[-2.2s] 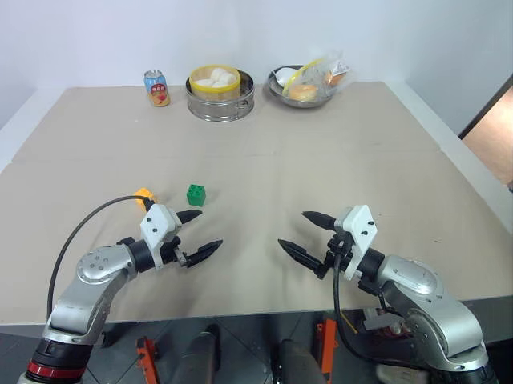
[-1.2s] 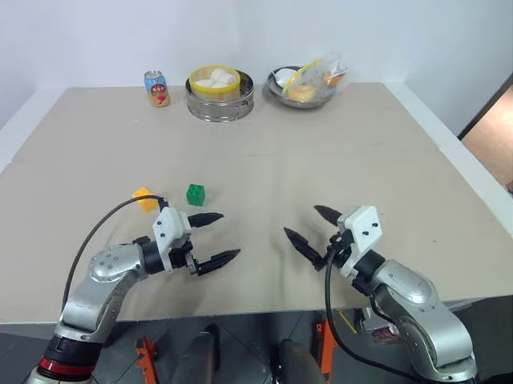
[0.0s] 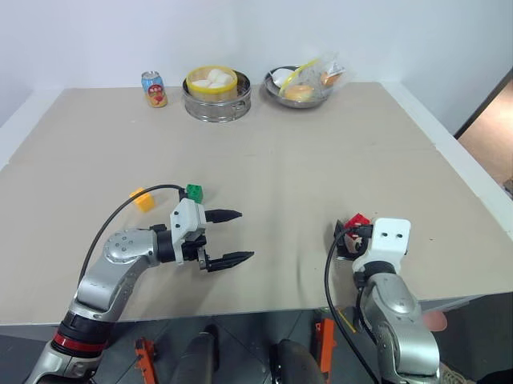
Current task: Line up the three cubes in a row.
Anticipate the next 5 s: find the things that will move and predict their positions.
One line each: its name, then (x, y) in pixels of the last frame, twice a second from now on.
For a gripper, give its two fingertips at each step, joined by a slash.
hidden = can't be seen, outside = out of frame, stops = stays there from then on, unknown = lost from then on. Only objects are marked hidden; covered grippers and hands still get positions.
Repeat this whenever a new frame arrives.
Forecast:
red toy cube: (358, 226) (359, 226) (328, 225) (277, 223) (276, 223) (281, 224) stops
left gripper: (242, 214)/(255, 253) (242, 214)/(254, 253) (232, 216)/(244, 254) (215, 219)/(228, 255) (211, 221)/(225, 256) (213, 218)/(227, 254) (201, 210)/(220, 239) (186, 200)/(211, 220) (171, 190)/(202, 201) (179, 191)/(208, 197) (189, 193)/(212, 198)
right gripper: (377, 221)/(337, 219) (371, 220)/(342, 218) (336, 218)/(314, 222) (281, 214)/(261, 227) (279, 213)/(261, 226) (285, 215)/(268, 227) (277, 206)/(261, 226) (266, 195)/(252, 225) (254, 185)/(242, 224) stops

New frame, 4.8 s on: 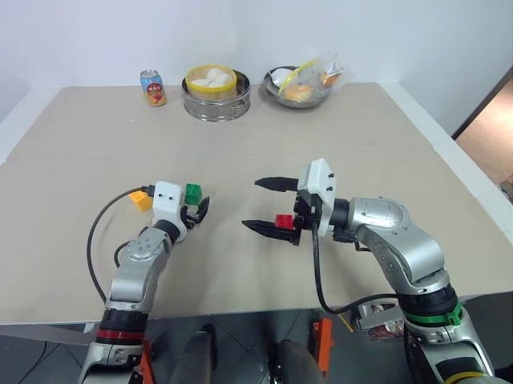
green toy cube: (193, 194) (206, 197) (222, 207) (237, 217) (250, 225) (245, 224) stops
left gripper: (184, 192)/(209, 196) (197, 194)/(216, 201) (216, 202)/(229, 212) (235, 210)/(243, 224) (250, 216)/(253, 233) (245, 216)/(248, 233) (244, 209)/(247, 241) (176, 171)/(200, 195) (125, 172)/(158, 185) (120, 186)/(148, 197) (129, 194)/(152, 202)
right gripper: (254, 183)/(241, 222) (256, 185)/(244, 223) (258, 190)/(246, 229) (260, 195)/(247, 235) (261, 199)/(248, 239) (264, 202)/(249, 242) (265, 203)/(251, 242) (267, 199)/(254, 238) stops

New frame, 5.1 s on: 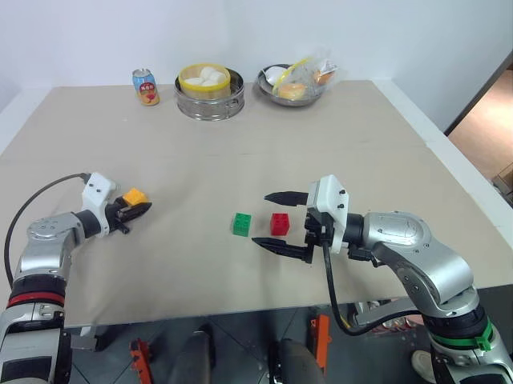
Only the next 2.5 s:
yellow toy cube: (135, 199) (189, 222) (200, 222) (206, 223) stops
left gripper: (131, 196)/(152, 203) (192, 215)/(203, 233) (202, 214)/(212, 233) (208, 215)/(217, 234) (213, 211)/(215, 237) (180, 185)/(194, 211)
right gripper: (264, 198)/(251, 238) (265, 198)/(252, 238) (269, 198)/(255, 238) (270, 201)/(256, 241) (273, 199)/(258, 239) (306, 185)/(281, 215)

